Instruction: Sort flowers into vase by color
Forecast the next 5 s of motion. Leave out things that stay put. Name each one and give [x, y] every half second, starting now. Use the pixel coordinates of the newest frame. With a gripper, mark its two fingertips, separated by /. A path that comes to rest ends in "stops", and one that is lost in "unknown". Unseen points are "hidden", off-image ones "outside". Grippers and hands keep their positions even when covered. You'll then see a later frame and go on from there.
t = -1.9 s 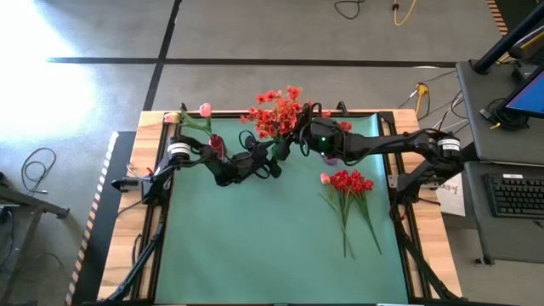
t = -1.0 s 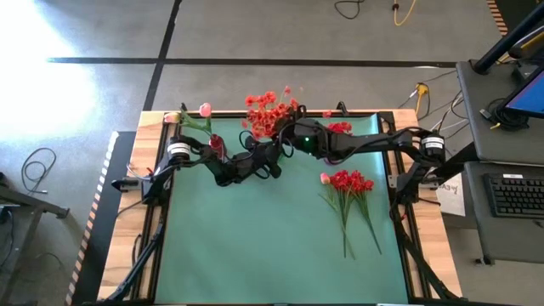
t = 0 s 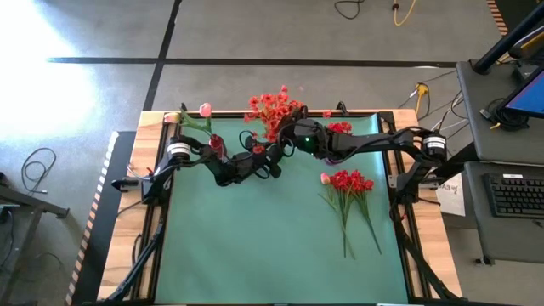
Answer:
robot's right gripper: [266, 128]/[268, 125] [268, 131]/[273, 123] [270, 129]/[271, 127] [270, 129]/[271, 129] [268, 134]/[268, 134] [268, 135]/[269, 134] [269, 140]/[274, 132] [270, 142]/[277, 130] [274, 143]/[282, 129] [284, 141]/[292, 126] [286, 139]/[294, 124]

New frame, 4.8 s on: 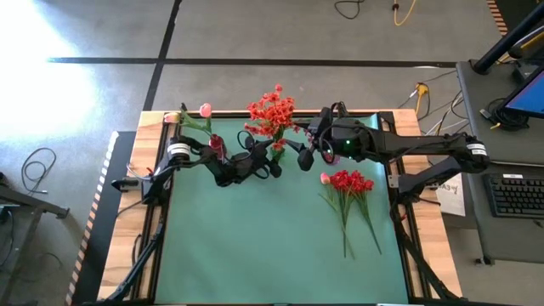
red flower bunch: [363, 201] [363, 201] [363, 201] [363, 201] [363, 201] [363, 201] [363, 201] [362, 201] [361, 201] [365, 192] [364, 175]
robot's left gripper: [276, 140]/[284, 149] [269, 141]/[280, 151] [266, 150]/[276, 161] [271, 164]/[279, 177] [274, 179]/[280, 194] [274, 191]/[279, 206] stops
robot's right gripper: [286, 139]/[294, 124] [287, 139]/[295, 124] [293, 155]/[298, 138] [307, 193]/[309, 176] [343, 214]/[352, 201] [359, 213]/[373, 205] [361, 209]/[373, 203] [360, 209]/[368, 205] [362, 208]/[363, 207] [371, 201]/[371, 201] [372, 183]/[373, 183]

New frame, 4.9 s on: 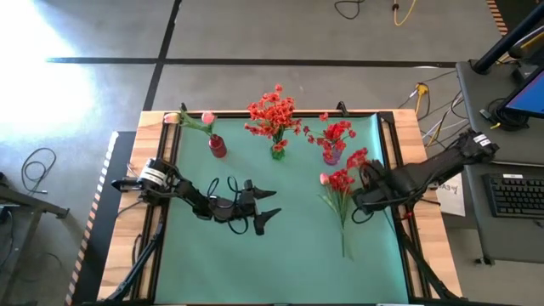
red flower bunch: [366, 178] [359, 164] [359, 153] [362, 149] [363, 146] [372, 137] [382, 129] [385, 120] [382, 114] [378, 111] [369, 112]
robot's left gripper: [277, 194]/[282, 209] [282, 198]/[286, 214] [285, 198]/[289, 214] [287, 199]/[291, 215] [291, 199]/[295, 217] [301, 191]/[306, 208] [303, 175]/[309, 192] [318, 160]/[325, 176] [321, 153]/[329, 168] stops
robot's right gripper: [373, 188]/[373, 188] [354, 175]/[355, 175] [350, 161]/[351, 160] [350, 157]/[351, 157] [351, 152]/[351, 152] [334, 181]/[334, 180] [355, 151]/[355, 150] [360, 130]/[361, 130] [357, 123]/[358, 123] [359, 116]/[359, 116] [356, 117]/[356, 116]

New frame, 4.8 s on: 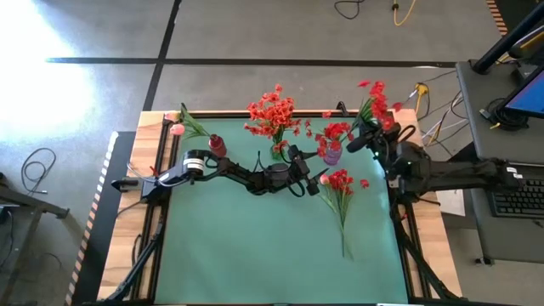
red flower bunch: [371, 111] [365, 114] [357, 120] [349, 124] [344, 126] stops
robot's left gripper: [321, 153]/[328, 168] [321, 153]/[328, 168] [321, 154]/[328, 168] [319, 154]/[327, 169] [317, 156]/[325, 170] [309, 163]/[315, 179] [303, 177]/[308, 193] [298, 193]/[301, 210] [279, 209]/[281, 226] [264, 225]/[264, 242] [264, 234]/[264, 252]
robot's right gripper: [357, 116]/[357, 116] [352, 118]/[353, 118] [348, 121]/[353, 119] [341, 129]/[351, 124] [341, 139]/[353, 132] [344, 151]/[356, 146] [341, 177]/[351, 172] [333, 205]/[344, 198] [327, 213]/[336, 205] [326, 212]/[333, 207] [329, 209]/[329, 209]

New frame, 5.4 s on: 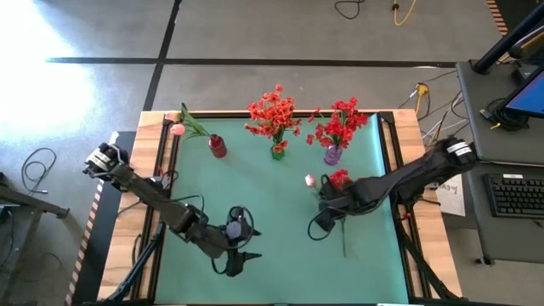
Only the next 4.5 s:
pink tulip: [325, 208] [309, 216] [297, 222] [294, 224] [294, 223] [289, 216] [282, 210] [277, 208] stops
robot's left gripper: [261, 236]/[261, 255] [254, 218]/[257, 240] [248, 218]/[252, 237] [243, 211]/[247, 230] [238, 203]/[242, 223] [243, 214]/[245, 233] [246, 213]/[247, 233] [279, 211]/[281, 231] [287, 210]/[289, 221] [288, 215]/[288, 216]
robot's right gripper: [327, 208]/[327, 207] [306, 216]/[306, 216] [298, 223]/[298, 222] [288, 222]/[292, 214] [286, 222]/[291, 215] [287, 219]/[287, 219] [279, 210]/[279, 210] [276, 212]/[276, 211] [276, 212]/[276, 212] [277, 215]/[276, 207]

